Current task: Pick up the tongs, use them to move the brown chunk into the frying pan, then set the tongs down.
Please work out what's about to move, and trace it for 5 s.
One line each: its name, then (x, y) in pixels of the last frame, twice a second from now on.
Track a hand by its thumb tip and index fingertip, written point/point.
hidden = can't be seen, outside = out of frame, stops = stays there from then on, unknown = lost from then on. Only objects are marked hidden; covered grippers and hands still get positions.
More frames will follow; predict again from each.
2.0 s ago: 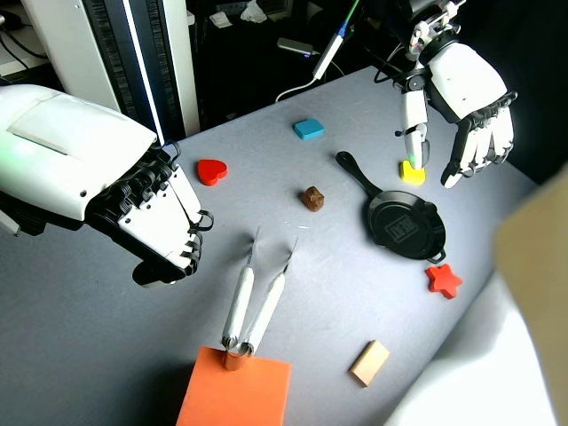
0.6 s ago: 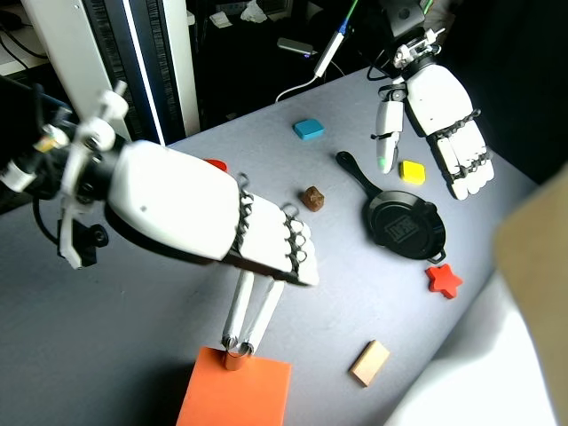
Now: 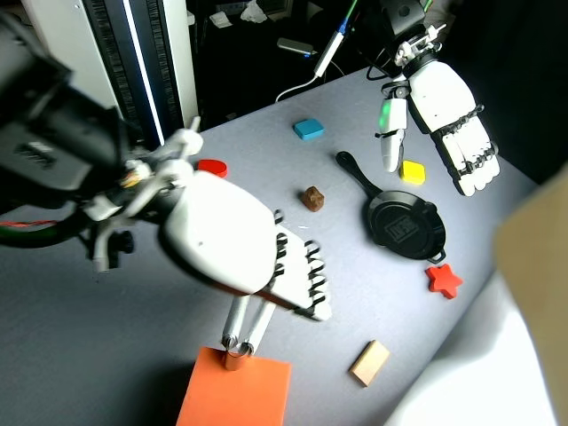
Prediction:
white-handled metal tongs: (257, 302) (257, 302) (257, 302) (257, 302) (257, 302) (256, 301) (256, 301) (254, 300) (249, 298) (246, 297) (254, 285)
left robot hand: (238, 253)/(312, 264) (241, 273)/(323, 284) (237, 286)/(315, 300) (235, 289)/(312, 302) (234, 291)/(310, 304) (235, 291)/(303, 304) (236, 291)/(296, 304) (236, 291)/(288, 303) (233, 290)/(277, 299) (231, 288)/(274, 297) (238, 275)/(281, 285)
right robot hand: (390, 170)/(468, 193) (387, 170)/(463, 193) (386, 170)/(461, 193) (386, 170)/(462, 192) (386, 170)/(461, 192) (385, 170)/(459, 192) (384, 170)/(457, 192) (383, 170)/(456, 193) stops

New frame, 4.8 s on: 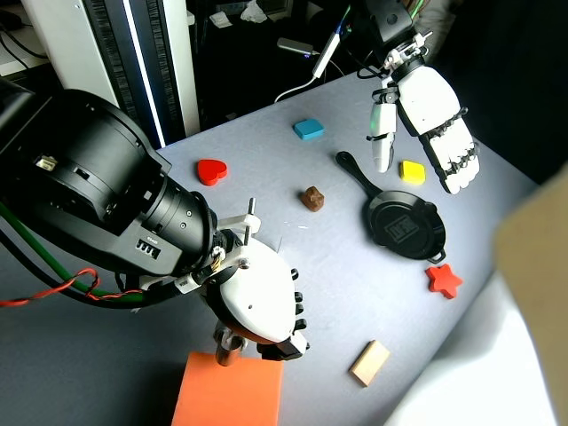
white-handled metal tongs: (248, 296) (262, 269) (276, 250) (281, 230) (278, 224) (275, 217) (286, 198) (293, 188) (284, 198) (278, 201) (284, 199)
left robot hand: (233, 286)/(275, 296) (247, 258)/(289, 268) (260, 238)/(303, 249) (264, 217)/(307, 230) (262, 212)/(304, 224) (259, 206)/(302, 218) (269, 188)/(312, 201) (276, 178)/(318, 193) (270, 187)/(310, 205) (266, 190)/(299, 211) (272, 188)/(303, 209)

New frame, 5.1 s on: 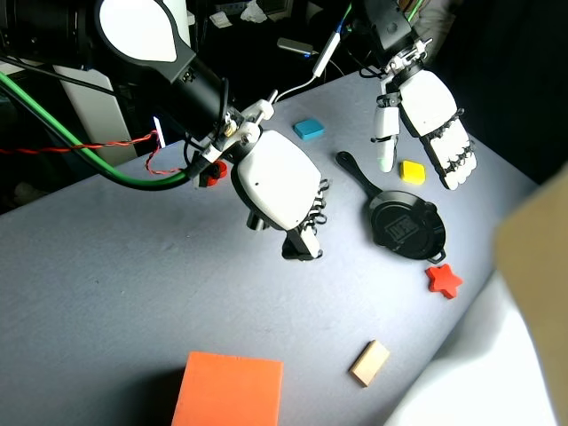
white-handled metal tongs: (286, 199) (283, 203) (281, 203) (278, 203) (277, 202) (276, 201) (277, 200) (278, 200) (280, 200) (286, 201) (303, 208)
left robot hand: (273, 188)/(304, 209) (271, 192)/(302, 212) (268, 193)/(300, 213) (266, 193)/(297, 214) (266, 191)/(297, 212) (266, 190)/(295, 211) (267, 190)/(295, 210) (269, 190)/(293, 209) (271, 190)/(292, 208) (277, 190)/(297, 208) (294, 197)/(315, 215)

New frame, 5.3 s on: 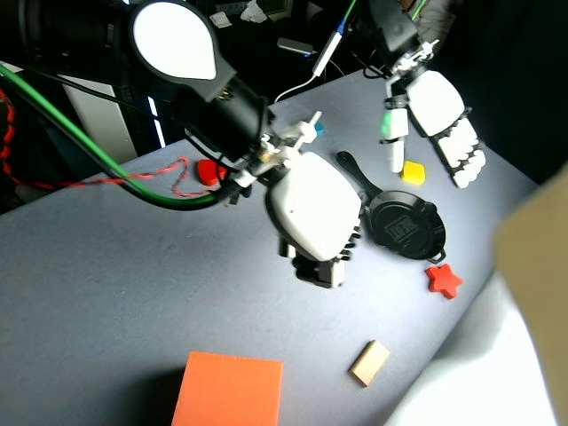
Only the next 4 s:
white-handled metal tongs: (321, 219) (345, 226) (368, 233) (384, 235) (371, 218) (299, 205) (276, 214) (272, 229) (275, 238)
left robot hand: (311, 208)/(334, 227) (335, 215)/(357, 234) (358, 223)/(381, 241) (373, 225)/(398, 243) (359, 208)/(389, 227) (287, 195)/(319, 213) (264, 203)/(299, 224) (260, 216)/(304, 241) (258, 222)/(311, 248)
right robot hand: (396, 171)/(461, 185) (412, 170)/(476, 181) (429, 169)/(491, 177) (441, 168)/(502, 173) (438, 169)/(500, 175) (411, 174)/(476, 187) (396, 176)/(461, 193) (383, 175)/(447, 196) (376, 175)/(440, 198)

